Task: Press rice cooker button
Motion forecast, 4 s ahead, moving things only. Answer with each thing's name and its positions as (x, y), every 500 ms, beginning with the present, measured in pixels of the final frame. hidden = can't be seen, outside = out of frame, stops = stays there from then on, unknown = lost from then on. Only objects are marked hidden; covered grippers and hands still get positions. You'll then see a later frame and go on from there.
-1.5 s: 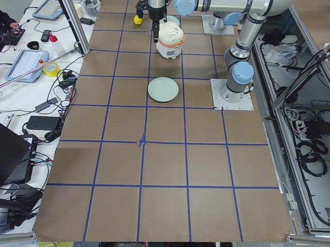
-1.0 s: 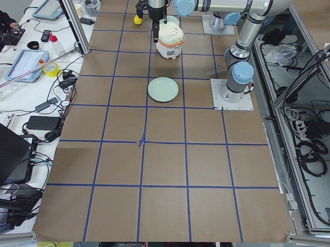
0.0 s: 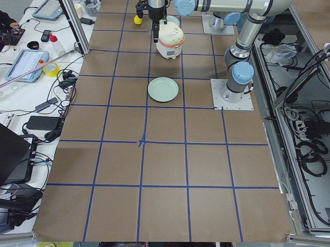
white rice cooker lid: (171, 32) (171, 30) (171, 28) (171, 26) (173, 26) stops

